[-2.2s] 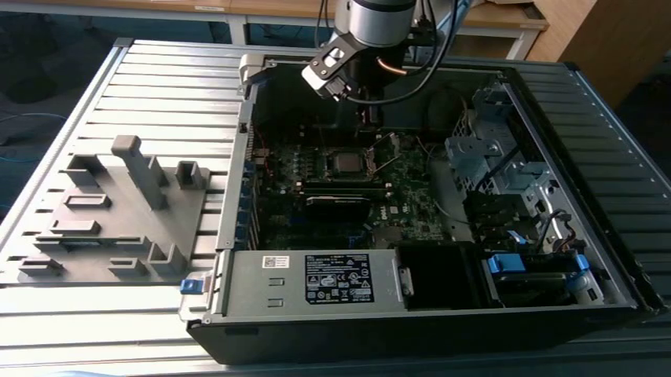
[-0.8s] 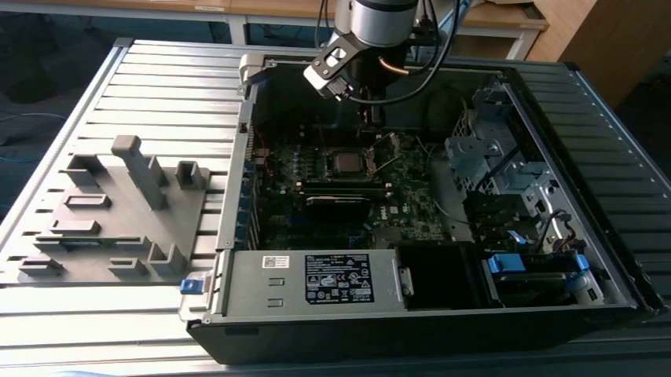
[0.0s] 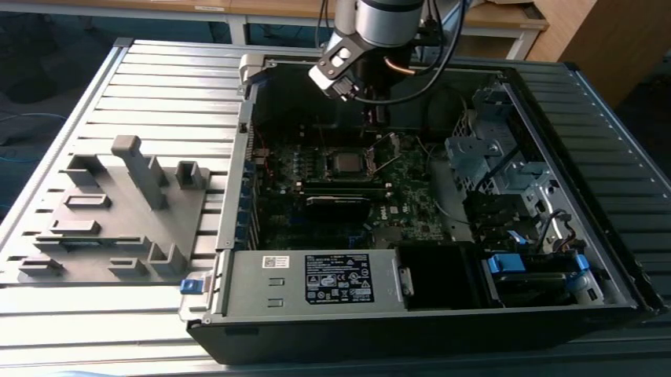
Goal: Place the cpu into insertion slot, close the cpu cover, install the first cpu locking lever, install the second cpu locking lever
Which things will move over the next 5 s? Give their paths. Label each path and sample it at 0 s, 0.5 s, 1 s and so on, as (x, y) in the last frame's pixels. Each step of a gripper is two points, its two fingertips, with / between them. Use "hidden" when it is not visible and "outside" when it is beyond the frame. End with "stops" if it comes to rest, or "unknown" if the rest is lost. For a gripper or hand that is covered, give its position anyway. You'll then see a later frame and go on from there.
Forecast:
gripper: (370, 140)/(370, 140) (372, 140)/(372, 140) (372, 140)/(372, 140) (373, 140)/(373, 139) (373, 140)/(373, 139) (375, 140)/(375, 140) (379, 140)/(379, 140) stops

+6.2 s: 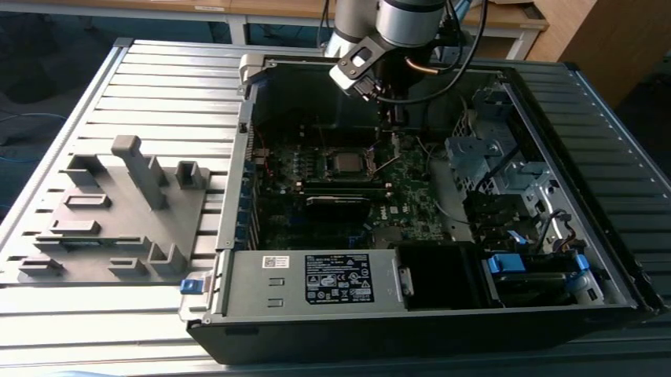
gripper: (385, 140)/(385, 139) (387, 140)/(387, 139) (392, 140)/(392, 139) (396, 140)/(396, 139) (401, 140)/(401, 139) (405, 140)/(405, 139) (409, 140)/(409, 139) (410, 140)/(410, 139) (410, 141)/(410, 141) stops

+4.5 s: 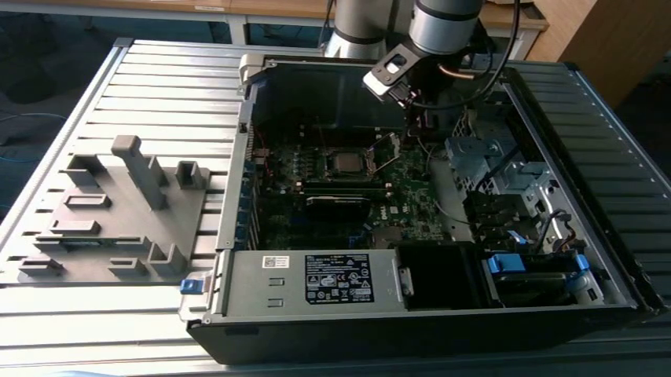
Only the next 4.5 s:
metal CPU socket cover: (385, 153) (385, 153) (385, 153) (383, 152) (382, 152) (381, 151) (379, 150) (375, 150) (371, 149) (367, 148)
gripper: (409, 144)/(409, 143) (409, 146)/(409, 145) (409, 148)/(409, 148) (408, 149)/(408, 149) (407, 149)/(407, 149) (405, 149)/(405, 149) (400, 149)/(399, 148) (394, 149)/(394, 148) (387, 148)/(387, 148) (381, 148)/(381, 148)

